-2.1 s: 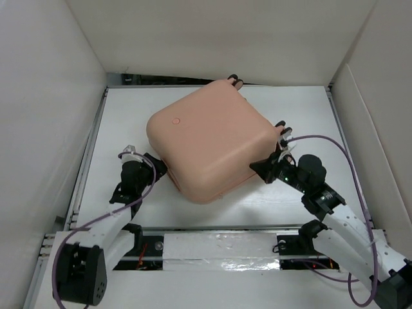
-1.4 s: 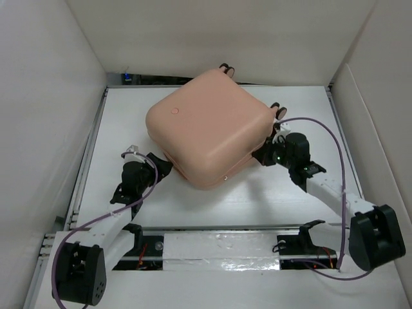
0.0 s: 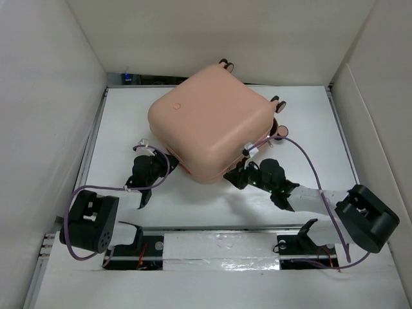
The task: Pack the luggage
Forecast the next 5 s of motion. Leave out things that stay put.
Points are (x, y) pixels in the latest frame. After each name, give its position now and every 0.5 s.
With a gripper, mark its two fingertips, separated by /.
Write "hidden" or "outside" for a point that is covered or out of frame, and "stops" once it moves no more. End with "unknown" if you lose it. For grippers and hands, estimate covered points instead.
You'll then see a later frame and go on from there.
pink hard-shell suitcase: (213, 124) (218, 127) (231, 127) (251, 127) (251, 127) (258, 126) (258, 125) (250, 124) (243, 122) (217, 126) (200, 128)
robot's left gripper: (176, 160)/(179, 158) (192, 174)/(196, 172) (197, 167)/(201, 165) (203, 164)/(207, 163) (196, 161)/(200, 159) (198, 147)/(206, 144) (196, 151)/(207, 147) (202, 142)/(209, 139) (200, 142)/(203, 141) (197, 174)/(202, 172) (201, 179)/(207, 177)
robot's right gripper: (223, 175)/(224, 174) (245, 174)/(245, 174) (232, 194)/(232, 194) (219, 187)/(219, 187) (227, 182)/(235, 177) (280, 169)/(281, 169) (294, 167)/(294, 167) (296, 166)/(297, 166) (299, 156)/(299, 157) (263, 114)/(263, 114) (260, 136)/(262, 136)

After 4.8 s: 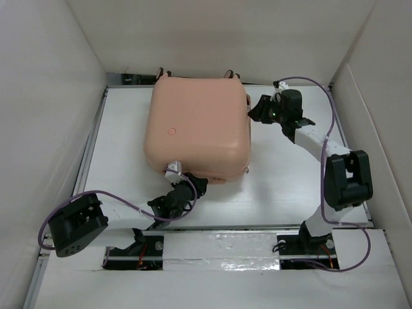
pink hard-shell suitcase: (198, 129) (202, 127) (202, 126) (201, 125) (211, 121) (227, 117) (230, 118) (230, 118) (230, 118) (224, 120) (221, 124)
robot's left gripper: (201, 181)/(207, 179) (202, 178)/(208, 176) (202, 177)/(208, 176) (200, 176)/(206, 174) (206, 172)/(212, 170) (207, 165)/(213, 163) (192, 158)/(208, 157) (143, 99)/(151, 90) (168, 113)/(176, 105) (162, 143)/(170, 135) (171, 167)/(182, 162)
robot's right gripper: (248, 113)/(255, 114) (257, 169)/(258, 168) (246, 172)/(252, 169) (245, 165)/(246, 165) (240, 173)/(240, 173) (222, 173)/(222, 173) (216, 187)/(228, 177) (281, 143)/(281, 143) (277, 136)/(278, 136) (271, 126)/(271, 127) (261, 112)/(273, 114)

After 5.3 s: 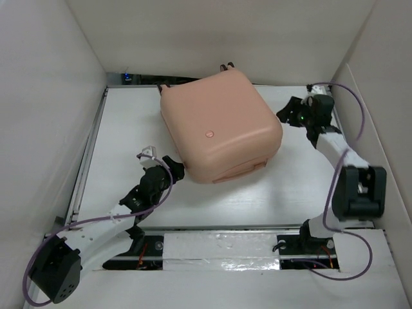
pink hard-shell suitcase: (220, 126) (222, 126) (223, 126) (223, 125) (225, 125) (230, 123) (240, 126) (246, 133) (249, 135) (251, 136) (253, 130)
robot's left gripper: (172, 168)/(183, 164) (177, 168)/(188, 165) (178, 168)/(189, 164) (178, 168)/(189, 164) (182, 166)/(192, 163) (190, 162)/(199, 159) (179, 154)/(190, 148) (169, 91)/(185, 79) (188, 96)/(204, 86) (198, 86)/(203, 80) (186, 95)/(189, 91)
robot's right gripper: (277, 113)/(286, 115) (268, 161)/(271, 160) (269, 161)/(275, 161) (269, 157)/(273, 157) (275, 157)/(275, 157) (232, 180)/(232, 180) (205, 180)/(205, 180) (224, 196)/(224, 196) (229, 200)/(229, 200) (230, 200)/(230, 200) (240, 190)/(240, 190)

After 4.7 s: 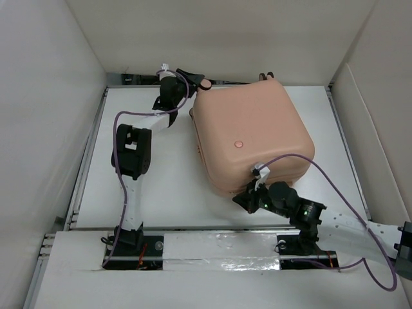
pink hard-shell suitcase: (252, 136) (254, 126) (260, 122) (261, 121) (261, 122) (263, 123) (250, 127) (216, 133) (212, 132) (212, 140) (212, 140)
robot's left gripper: (200, 83)/(203, 76) (172, 129)/(173, 128) (177, 124)/(188, 117) (189, 100)/(203, 89) (199, 90)/(212, 78) (208, 82)/(214, 74) (187, 99)/(191, 91) (144, 133)/(148, 124) (138, 127)/(144, 117) (136, 127)/(142, 116) (129, 153)/(136, 141)
robot's right gripper: (233, 198)/(233, 198) (245, 176)/(245, 176) (267, 173)/(267, 173) (267, 178)/(267, 178) (266, 179)/(266, 179) (260, 181)/(260, 181) (261, 186)/(261, 186) (255, 182)/(255, 182) (255, 181)/(255, 181) (243, 199)/(243, 199) (238, 195)/(244, 189)

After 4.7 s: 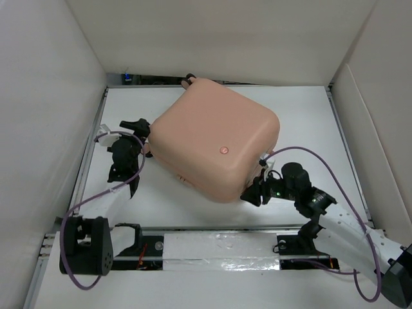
pink hard-shell suitcase: (212, 140) (212, 140) (213, 139) (216, 136) (216, 132) (225, 128) (236, 122) (236, 120) (236, 122) (236, 123) (238, 125)
robot's left gripper: (132, 136)/(143, 119) (144, 162)/(145, 161) (167, 175)/(177, 172) (174, 173)/(184, 172) (196, 180)/(206, 181) (213, 179)/(223, 180) (229, 178)/(240, 179) (181, 147)/(197, 141) (160, 102)/(174, 87) (172, 96)/(184, 82) (178, 85)/(182, 78)
robot's right gripper: (240, 197)/(244, 191) (238, 194)/(243, 189) (239, 194)/(246, 188) (245, 191)/(246, 190) (253, 180)/(253, 180) (245, 190)/(245, 190) (238, 185)/(238, 185) (234, 182)/(234, 182) (230, 185)/(230, 185) (226, 187)/(226, 187) (225, 187)/(225, 187)

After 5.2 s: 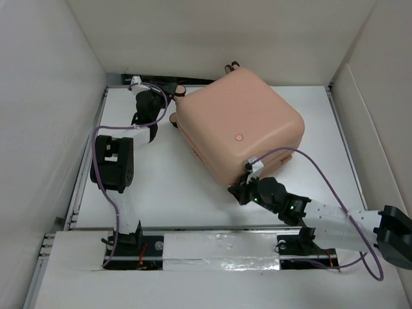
pink hard-shell suitcase: (238, 126) (241, 120) (245, 119) (245, 121) (247, 122) (241, 124) (225, 127) (219, 129) (212, 130) (220, 138) (209, 134)
robot's left gripper: (173, 92)/(176, 85) (172, 138)/(172, 137) (170, 111)/(182, 99) (178, 106)/(189, 93) (187, 99)/(194, 85) (188, 95)/(191, 86) (151, 131)/(154, 122) (148, 132)/(154, 125) (141, 133)/(146, 123) (145, 125)/(152, 118) (135, 127)/(139, 118)
robot's right gripper: (228, 186)/(228, 186) (246, 178)/(246, 178) (260, 175)/(260, 175) (255, 178)/(255, 178) (248, 179)/(248, 179) (249, 181)/(249, 181) (244, 184)/(244, 184) (248, 185)/(248, 185) (236, 187)/(236, 187) (239, 202)/(239, 202) (222, 196)/(222, 196)

